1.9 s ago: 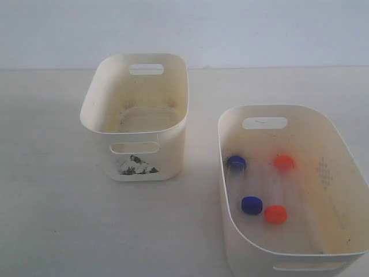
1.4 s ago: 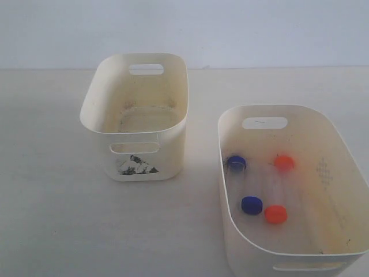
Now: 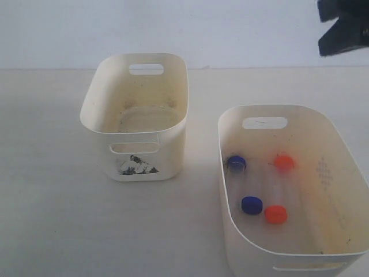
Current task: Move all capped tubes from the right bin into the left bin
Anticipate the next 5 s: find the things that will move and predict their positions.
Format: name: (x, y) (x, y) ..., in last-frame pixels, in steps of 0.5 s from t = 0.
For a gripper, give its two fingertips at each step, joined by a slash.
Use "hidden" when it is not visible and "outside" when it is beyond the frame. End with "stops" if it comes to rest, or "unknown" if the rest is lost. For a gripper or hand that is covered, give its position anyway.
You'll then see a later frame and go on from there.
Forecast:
orange-capped clear tube: (274, 194) (274, 194) (274, 194) (274, 194) (277, 194) (279, 195) (279, 195) (280, 195) (280, 195) (283, 190) (288, 155)
orange-capped clear tube: (290, 184) (290, 184) (290, 184) (290, 184) hidden hidden hidden hidden hidden hidden (302, 187)
robot's right gripper: (318, 47)/(319, 47) (295, 149)/(295, 149) (286, 178)/(286, 178) (264, 188)/(264, 188) (254, 191)/(284, 190) (263, 202)/(294, 201) (270, 207)/(288, 206) (270, 204)/(289, 203) (270, 206)/(289, 205) (272, 208)/(290, 206) (275, 162)/(294, 160)

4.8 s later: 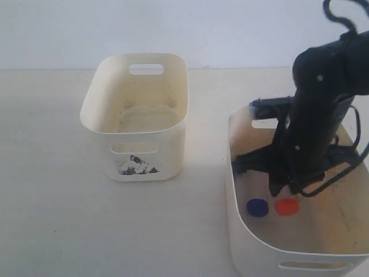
orange-capped clear tube: (285, 185) (267, 97) (210, 26) (162, 63) (145, 131) (148, 127) (158, 120) (167, 117) stops
blue-capped clear tube: (257, 190) (257, 190) (257, 190) (257, 190) (257, 190) (257, 190) (257, 190) (257, 190) (258, 189) (264, 187) (230, 148)
robot's right gripper: (272, 193)/(291, 191) (266, 97)/(286, 97) (205, 27)/(223, 28) (155, 36)/(161, 37) (258, 74)/(258, 74) (292, 172)/(292, 172) (275, 189)/(275, 189) (256, 192)/(286, 197) (247, 185)/(283, 193) (253, 201)/(276, 205) (243, 80)/(269, 85)

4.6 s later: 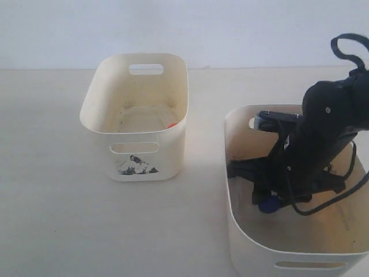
blue-capped clear tube: (265, 186) (221, 138) (176, 90) (139, 61) (131, 107) (127, 125) stops
robot's right gripper: (253, 198)/(277, 202) (235, 39)/(260, 45) (172, 58)/(193, 61) (131, 56)/(154, 57) (138, 58)/(143, 58) (302, 94)/(302, 94) (276, 157)/(276, 157) (260, 161)/(260, 161) (261, 176)/(261, 176) (246, 182)/(246, 182) (234, 166)/(262, 174)

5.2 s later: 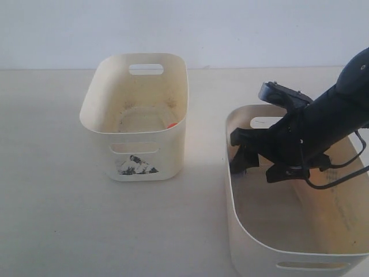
blue-capped clear tube: (238, 188) (236, 190) (237, 193) (241, 127) (212, 55) (168, 57) (140, 117) stops
orange-capped clear tube: (302, 187) (299, 187) (292, 187) (289, 187) stops
cream bin with checkered mark: (298, 190) (294, 190) (287, 189) stops
robot's right gripper: (232, 166)/(266, 175) (234, 175)/(268, 183) (225, 187)/(244, 191) (222, 154)/(239, 156) outside (138, 15)/(167, 13) (238, 51)/(238, 51) (265, 143)/(265, 143) (273, 159)/(273, 159) (292, 172)/(292, 172) (291, 189)/(291, 189)

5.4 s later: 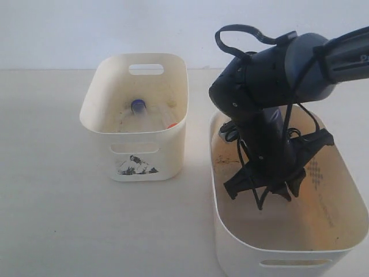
blue-capped clear tube: (141, 117) (141, 117) (141, 117) (141, 117) (141, 117) (141, 117) (141, 117) (133, 117) (130, 117) stops
orange-capped clear tube: (289, 187) (289, 187) (290, 188) (291, 189) (301, 138) (200, 27) (167, 95) (161, 118) stops
robot's right gripper: (289, 197)/(293, 194) (274, 204)/(305, 187) (276, 209)/(305, 192) (285, 211)/(302, 201) (284, 154)/(304, 146) (180, 3)/(202, 6) (144, 55)/(172, 56) outside outside stops

